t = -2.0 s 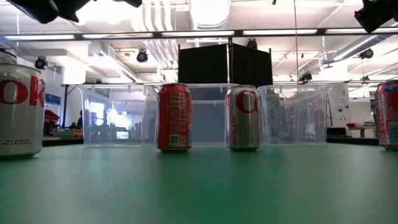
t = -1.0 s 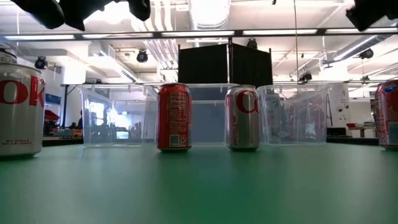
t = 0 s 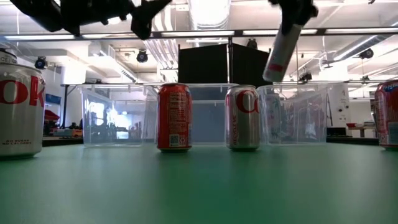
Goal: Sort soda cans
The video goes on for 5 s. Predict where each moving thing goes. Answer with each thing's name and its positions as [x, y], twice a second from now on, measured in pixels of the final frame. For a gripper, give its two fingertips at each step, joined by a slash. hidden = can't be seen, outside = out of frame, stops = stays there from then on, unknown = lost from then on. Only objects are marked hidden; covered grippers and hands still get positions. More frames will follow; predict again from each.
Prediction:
tall white Celsius can: [283, 51] [281, 93] [277, 108] [275, 114] stops
left gripper: [169, 0]/[173, 0] [180, 26]/[181, 43] [166, 5]/[170, 24] [161, 0]/[167, 15] [141, 0]/[146, 18] [88, 10]/[93, 34] [31, 29]/[44, 45] [0, 39]/[18, 51] [0, 46]/[10, 55] [0, 56]/[14, 62] [1, 64]/[20, 65]
right gripper: [285, 35]/[293, 33] [277, 79]/[284, 75] [272, 93]/[280, 90] [270, 100]/[279, 97] [262, 80]/[276, 84] [249, 39]/[258, 53] [228, 26]/[236, 42] [224, 38]/[235, 49] stops

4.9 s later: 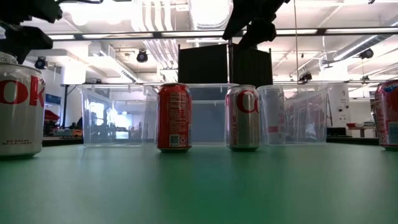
tall white Celsius can: [2, 101] [19, 89] [58, 68] [134, 45] [180, 54] [192, 73] [192, 88] [193, 91] stops
left gripper: [0, 65]/[19, 66] [4, 61]/[27, 59] [40, 49]/[57, 44] [114, 22]/[127, 19] [166, 25]/[172, 21] [181, 35]/[185, 32] [182, 49]/[186, 46] [184, 51]/[187, 50] [151, 38]/[168, 57] [143, 28]/[160, 53] [143, 18]/[156, 45]
right gripper: [223, 39]/[236, 50] [222, 39]/[236, 50] [223, 38]/[236, 50] [243, 0]/[239, 12] [275, 18]/[276, 32] [288, 20]/[289, 36] [297, 15]/[296, 36] [297, 13]/[292, 43] [242, 3]/[238, 33] [212, 15]/[213, 38] [191, 33]/[200, 46]

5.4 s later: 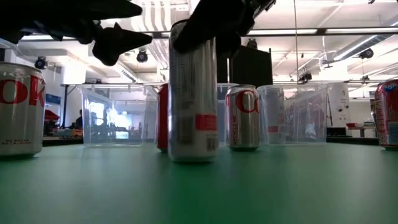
tall white Celsius can: [193, 91] [233, 89] [273, 88] [294, 95] [291, 110] [290, 113] [290, 110] [290, 112] [289, 115] stops
left gripper: [142, 10]/[152, 39] [151, 13]/[155, 36] [159, 15]/[159, 34] [164, 17]/[160, 32] [166, 14]/[162, 28] [171, 18]/[165, 31] [175, 38]/[167, 48] [179, 44]/[170, 52] [183, 34]/[175, 46] [183, 30]/[177, 44] [171, 3]/[169, 24]
right gripper: [173, 47]/[188, 54] [216, 58]/[233, 60] [259, 69]/[278, 66] [283, 83]/[301, 79] [279, 97]/[297, 95] [279, 100]/[297, 97] [280, 95]/[297, 93] [279, 97]/[296, 95] [278, 99]/[296, 97] [277, 95]/[297, 95] [266, 52]/[280, 58]

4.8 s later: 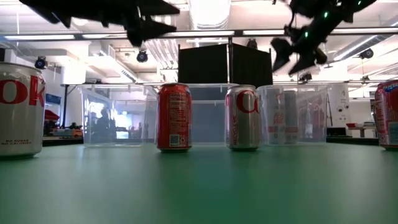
left gripper: [180, 11]/[177, 29] [98, 14]/[104, 36] outside outside outside outside outside outside outside outside outside
right gripper: [272, 72]/[289, 74] [256, 28]/[265, 39] [247, 18]/[252, 31] [242, 26]/[248, 38] [239, 31]/[246, 42] [241, 35]/[247, 45] [243, 39]/[249, 49] [246, 44]/[254, 53] stops

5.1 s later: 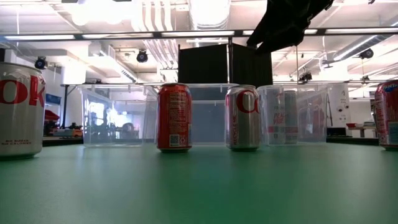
tall white Celsius can: hidden hidden [16, 79] [71, 77] [149, 77] [160, 79] [139, 83] [129, 82] [136, 83] [129, 91] [129, 93]
silver Diet Coke can: [17, 111] [26, 111] [30, 111] stops
left gripper: outside outside [0, 22]/[19, 26] [50, 24]/[71, 27] [123, 28]/[143, 30] [136, 35]/[154, 35] [119, 41]/[139, 41] [110, 41]/[130, 42] [117, 44]/[136, 44] [112, 53]/[131, 51] [99, 44]/[121, 50]
right gripper: [246, 44]/[255, 54] [246, 45]/[255, 54] [247, 45]/[255, 54] [250, 39]/[256, 52] [255, 32]/[259, 50] [257, 31]/[260, 49] [257, 32]/[260, 50] [257, 31]/[260, 50] [256, 31]/[259, 50] [256, 31]/[259, 50] [251, 31]/[253, 50]

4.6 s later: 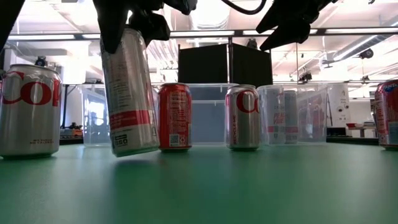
tall white Celsius can: [128, 92] [129, 93] [129, 93] [130, 94] [130, 94] [132, 94] [136, 94] [137, 93] [195, 35] [269, 26] [292, 56]
left gripper: [111, 54]/[130, 52] [96, 42]/[118, 49] [81, 30]/[106, 46] [72, 29]/[98, 49] [87, 71]/[103, 80] [99, 82]/[112, 86] [104, 83]/[116, 86] [102, 82]/[114, 86] [127, 16]/[137, 34] [149, 0]/[157, 17] [164, 0]/[171, 18]
right gripper: [256, 31]/[259, 50] [250, 31]/[252, 50] [243, 31]/[245, 50] [225, 27]/[228, 48] [162, 7]/[174, 37] [123, 17]/[145, 41] [116, 34]/[138, 48] [115, 36]/[137, 49] outside [276, 1]/[289, 0] [280, 33]/[297, 31]

